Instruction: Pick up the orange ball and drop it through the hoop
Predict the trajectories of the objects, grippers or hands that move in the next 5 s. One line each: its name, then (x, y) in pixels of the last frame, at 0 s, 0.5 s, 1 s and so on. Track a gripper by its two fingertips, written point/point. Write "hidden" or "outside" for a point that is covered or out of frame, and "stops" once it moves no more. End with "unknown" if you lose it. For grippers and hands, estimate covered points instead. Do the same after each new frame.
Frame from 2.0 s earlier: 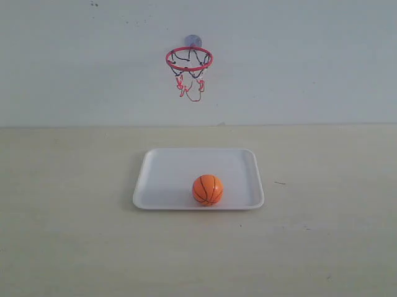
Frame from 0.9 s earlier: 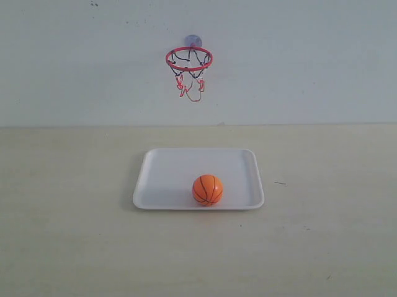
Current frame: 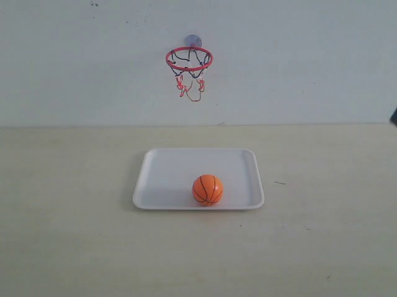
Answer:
orange mini basketball: (208, 190) (208, 190) (208, 190) (208, 190) (208, 190) (208, 190) (208, 186) (208, 182) (222, 151) (251, 74) (215, 40)
robot's right gripper: outside (296, 140)/(296, 140) (233, 139)/(233, 139) (244, 171)/(244, 171) (196, 184)/(237, 178) (189, 180)/(229, 179) (189, 185)/(223, 184) (195, 187)/(219, 187) (211, 158)/(234, 156) (245, 56)/(261, 62) (201, 37)/(217, 36)

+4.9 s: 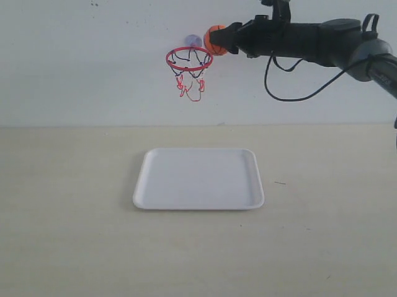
orange mini basketball: (218, 40) (206, 39) (197, 45) (167, 79) (106, 117) (60, 128) (22, 137) hidden hidden hidden hidden
robot's right gripper: (210, 38)/(226, 38) (190, 39)/(206, 35) (193, 37)/(210, 32) (187, 34)/(220, 29) (194, 28)/(222, 30) (224, 48)/(225, 48) (266, 87)/(267, 88) (277, 128)/(278, 129) (293, 139)/(294, 140) outside outside

